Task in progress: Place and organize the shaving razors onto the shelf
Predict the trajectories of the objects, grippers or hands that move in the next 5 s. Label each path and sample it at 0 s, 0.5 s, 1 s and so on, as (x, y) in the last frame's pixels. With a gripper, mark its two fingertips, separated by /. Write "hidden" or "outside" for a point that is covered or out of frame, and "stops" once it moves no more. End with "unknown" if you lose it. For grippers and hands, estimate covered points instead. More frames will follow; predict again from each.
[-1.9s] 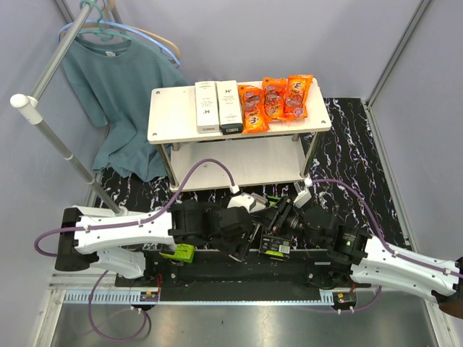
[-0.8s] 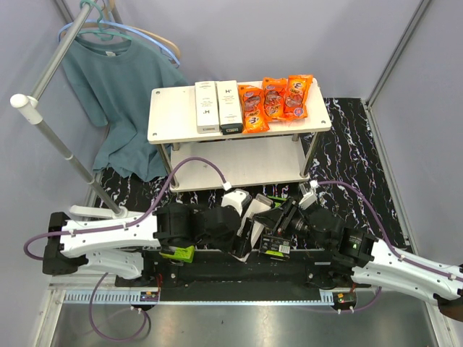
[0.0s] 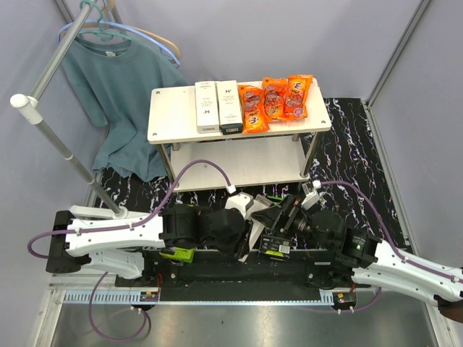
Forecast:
white Harry's razor box: (252, 227) (249, 218) (218, 145) (189, 101) (178, 89) (178, 91) (179, 91) (181, 100) (182, 106) stops
robot's left gripper: (234, 243)/(248, 250) (231, 234)/(245, 242) (209, 175)/(225, 179) (177, 123)/(196, 123) (165, 117)/(183, 114) (172, 117)/(189, 113) (173, 117)/(189, 113) (174, 119)/(192, 115) (171, 127)/(192, 122) (165, 117)/(187, 110) (168, 114)/(185, 108)

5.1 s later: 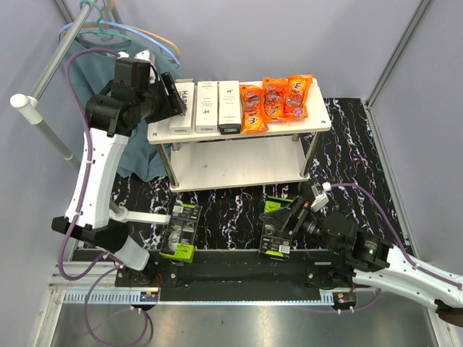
robot's left gripper: (167, 112)/(185, 106) (178, 107)/(192, 102) (169, 106)/(188, 99) (145, 127)/(172, 119) (164, 194)/(188, 191) (201, 209)/(225, 211) (242, 227)/(266, 232) (252, 234)/(275, 237) (255, 239)/(277, 241) (252, 245)/(273, 246) (257, 249)/(276, 250)
robot's right gripper: (261, 216)/(271, 221) (264, 217)/(274, 223) (264, 217)/(274, 223) (266, 219)/(276, 225) (268, 220)/(278, 226) (274, 221)/(287, 230) (290, 228)/(305, 243) (287, 237)/(302, 253) (280, 238)/(293, 253) (273, 239)/(286, 254) (273, 235)/(285, 247)

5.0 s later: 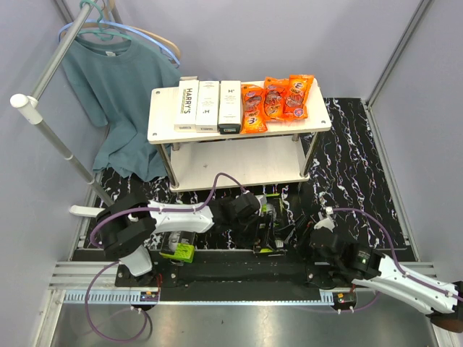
black and green razor pack: (269, 225) (261, 230) (255, 232) (252, 233) (252, 233) (254, 233) (255, 230) (258, 227) (262, 221) (266, 213) (266, 209)
robot's left gripper: (256, 249)/(276, 249) (251, 252)/(270, 253) (244, 259)/(264, 261) (235, 252)/(257, 252) (230, 237)/(250, 232) (241, 238)/(258, 232) (241, 237)/(258, 231) (234, 221)/(253, 218) (223, 240)/(238, 235) (241, 243)/(250, 238) (253, 246)/(260, 242)
robot's right gripper: (273, 235)/(285, 247) (267, 242)/(279, 251) (262, 244)/(275, 255) (262, 237)/(272, 248) (259, 242)/(273, 254) (251, 245)/(265, 253) (256, 245)/(263, 249) (260, 243)/(267, 247) (267, 234)/(273, 239) (271, 227)/(276, 231) (270, 224)/(274, 228)

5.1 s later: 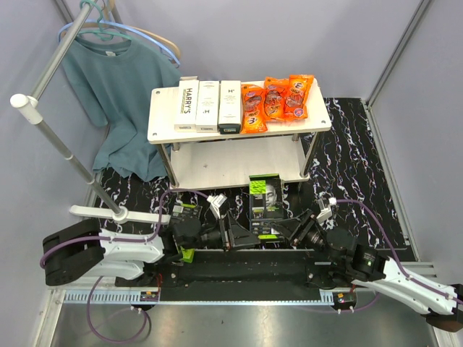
black and green razor pack: (266, 208) (265, 207) (265, 206) (262, 205) (254, 209) (256, 201) (272, 178) (282, 164) (285, 156) stops
robot's left gripper: (255, 244)/(260, 240) (261, 241)/(265, 237) (260, 235)/(262, 232) (254, 233)/(258, 230) (242, 238)/(249, 236) (246, 227)/(254, 224) (265, 202)/(272, 198) (276, 187)/(282, 181) (276, 175)/(283, 168) stops
robot's right gripper: (270, 224)/(274, 228) (269, 223)/(273, 227) (269, 221)/(272, 225) (268, 221)/(271, 226) (276, 213)/(279, 221) (282, 213)/(286, 221) (288, 213)/(293, 221) (298, 212)/(304, 220) (301, 214)/(308, 222) stops

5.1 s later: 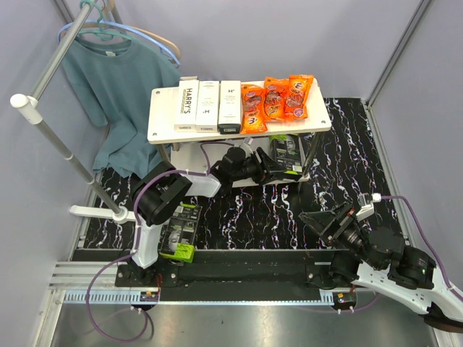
black razor pack with lime green end: (181, 233) (181, 233) (181, 233) (181, 233) (181, 233) (181, 233) (181, 233) (181, 233) (181, 233) (185, 233) (191, 232)
robot's left gripper: (280, 175)/(285, 168) (281, 173)/(288, 165) (270, 173)/(285, 162) (265, 179)/(286, 177) (257, 182)/(279, 181) (246, 196)/(268, 199) (197, 213)/(219, 211) (179, 218)/(202, 212) (165, 218)/(184, 205) (164, 230)/(181, 216) (171, 235)/(190, 223)
robot's right gripper: (300, 214)/(308, 222) (300, 215)/(307, 223) (300, 215)/(307, 222) (298, 215)/(305, 223) (296, 216)/(303, 224) (286, 219)/(294, 227) (264, 227)/(276, 235) (252, 230)/(267, 238) (235, 234)/(251, 242) (209, 233)/(225, 239) (206, 234)/(221, 240)

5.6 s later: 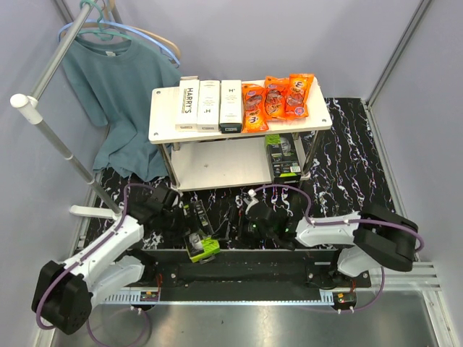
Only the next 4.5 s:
black razor pack with lime green end: (198, 232) (202, 233) (214, 234) (224, 234) (225, 234) (224, 233) (223, 231) (233, 222) (252, 208) (256, 203)
robot's left gripper: (185, 243)/(206, 234) (187, 244)/(208, 235) (202, 250)/(226, 246) (210, 249)/(234, 245) (205, 246)/(226, 239) (207, 249)/(227, 241) (206, 244)/(226, 237) (205, 227)/(224, 222) (226, 222)/(238, 221) (240, 230)/(250, 229)
robot's right gripper: (213, 237)/(229, 243) (205, 240)/(220, 245) (219, 260)/(234, 264) (228, 253)/(245, 259) (228, 246)/(245, 252) (223, 249)/(233, 255) (225, 248)/(232, 252) (237, 236)/(244, 239) (266, 228)/(271, 231) (266, 224)/(272, 226)

